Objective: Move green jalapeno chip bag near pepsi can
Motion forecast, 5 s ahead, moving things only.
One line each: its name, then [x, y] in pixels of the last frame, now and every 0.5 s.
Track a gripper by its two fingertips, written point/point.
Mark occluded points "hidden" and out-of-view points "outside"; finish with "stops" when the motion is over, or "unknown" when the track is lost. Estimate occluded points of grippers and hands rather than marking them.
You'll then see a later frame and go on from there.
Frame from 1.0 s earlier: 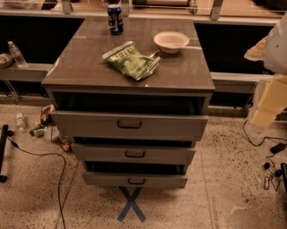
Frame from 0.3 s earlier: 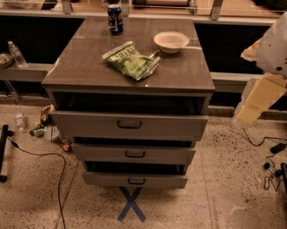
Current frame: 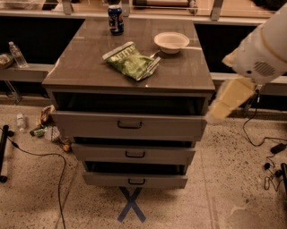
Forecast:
green jalapeno chip bag: [131, 61] [131, 61] [131, 61] [131, 61] [131, 61] [131, 61] [131, 61] [131, 61] [131, 61] [127, 61] [117, 57]
robot gripper: [210, 120]/[223, 61] [185, 117]/[204, 67] [165, 113]/[188, 68] [151, 97]/[173, 61] [137, 81]/[158, 54] [127, 76]/[148, 53] [117, 72]/[139, 52] [109, 69]/[132, 51] [107, 67]/[129, 51] [114, 65]/[129, 53] [115, 58]/[122, 50]

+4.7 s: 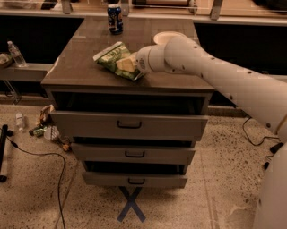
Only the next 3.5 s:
green jalapeno chip bag: [122, 61] [114, 55] [107, 44] [103, 33] [104, 29] [107, 31] [109, 34] [110, 37]
robot gripper: [117, 64]/[127, 55] [114, 55]/[119, 48] [109, 43]/[112, 37] [104, 31]/[108, 26] [105, 27]/[109, 22] [108, 28]/[111, 23] [108, 30]/[115, 23] [108, 32]/[120, 23]

